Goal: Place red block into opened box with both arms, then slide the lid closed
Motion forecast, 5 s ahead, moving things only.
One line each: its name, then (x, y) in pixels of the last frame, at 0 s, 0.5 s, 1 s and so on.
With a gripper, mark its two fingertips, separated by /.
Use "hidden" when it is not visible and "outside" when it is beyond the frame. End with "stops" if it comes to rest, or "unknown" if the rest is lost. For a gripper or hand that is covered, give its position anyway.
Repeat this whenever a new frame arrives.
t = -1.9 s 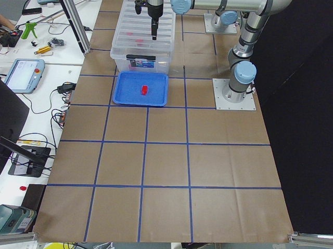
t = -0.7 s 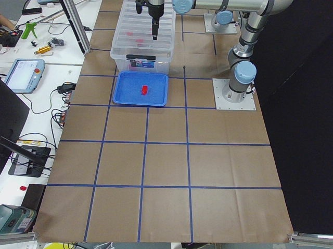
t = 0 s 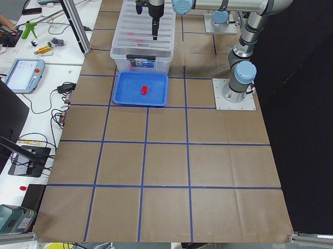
clear plastic box lid: (145, 23) (145, 23) (145, 22) (146, 22) (146, 19) (147, 16) (147, 12) stops
robot's left gripper: (155, 40)/(156, 29) (152, 41)/(156, 31) (147, 45)/(156, 37) (144, 53)/(159, 49) (143, 59)/(158, 58) (138, 69)/(153, 70) (137, 79)/(151, 79) (136, 83)/(149, 84) (137, 88)/(150, 89) (141, 90)/(148, 91) (139, 86)/(144, 86)

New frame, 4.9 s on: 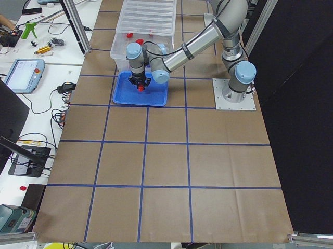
red block: (140, 87) (142, 69) (144, 55) (147, 50) hidden hidden hidden hidden hidden hidden hidden
robot's left gripper: (140, 87)/(144, 88) (140, 71)/(145, 71) (143, 52)/(149, 52) (147, 46)/(152, 46) (146, 57)/(151, 57) (147, 61)/(152, 61) (148, 64)/(152, 64) (143, 58)/(154, 58) (142, 44)/(156, 42) (142, 35)/(154, 29) (143, 37)/(149, 28)

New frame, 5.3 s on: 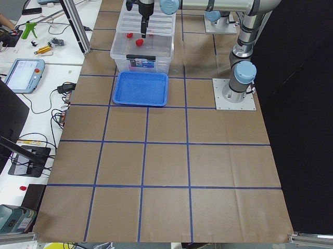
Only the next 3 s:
clear plastic box lid: (148, 10) (147, 13) (147, 15) (146, 18) (146, 22) (145, 24) (145, 25)

